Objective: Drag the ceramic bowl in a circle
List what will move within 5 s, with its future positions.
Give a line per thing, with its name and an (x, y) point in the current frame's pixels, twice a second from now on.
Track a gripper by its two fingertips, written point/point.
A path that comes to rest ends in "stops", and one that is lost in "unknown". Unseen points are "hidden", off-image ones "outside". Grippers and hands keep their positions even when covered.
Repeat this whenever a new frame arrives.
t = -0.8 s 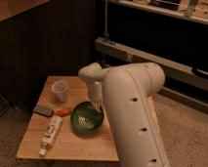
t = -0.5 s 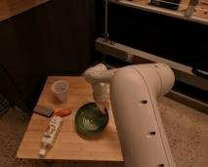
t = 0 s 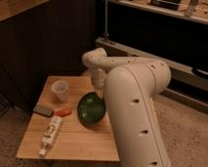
green ceramic bowl: (92, 109) (92, 114) (92, 119) (92, 124) (92, 129) (92, 135) (92, 140) (92, 145) (93, 150) (92, 151) (92, 149)
robot gripper: (100, 99)/(103, 97) (100, 103)/(103, 102) (100, 108)/(103, 106) (100, 113)/(103, 111) (100, 117)/(103, 116) (100, 122)/(103, 120) (100, 127)/(103, 125) (99, 132)/(103, 130) (99, 136)/(103, 134) (99, 137)/(103, 135) (99, 135)/(103, 133)

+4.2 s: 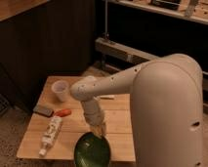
green ceramic bowl: (93, 152) (92, 150) (92, 148) (92, 146) (92, 144) (91, 142) (91, 140) (91, 137) (91, 135) (90, 133) (90, 131)
white labeled plastic bottle: (51, 134) (51, 134) (50, 134) (50, 134) (49, 134) (49, 134) (48, 134) (48, 134) stops
robot gripper: (99, 138)/(103, 136) (99, 136)/(103, 134) (99, 134)/(103, 132) (99, 132)/(103, 130) (98, 130)/(102, 128) (98, 128)/(102, 126) (98, 126)/(102, 124) (98, 124)/(102, 122) (98, 122)/(101, 120) (98, 121)/(101, 118) (98, 119)/(101, 116)

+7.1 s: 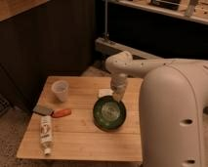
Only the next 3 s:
green ceramic bowl: (110, 113) (115, 114) (121, 114) (123, 119) (123, 126) (122, 133) (122, 139)
robot gripper: (117, 102)/(120, 100) (124, 103)/(127, 101) (131, 104)/(134, 102) (133, 108)/(136, 107) (132, 115)/(135, 113) (131, 122)/(134, 120) (130, 127)/(133, 125)

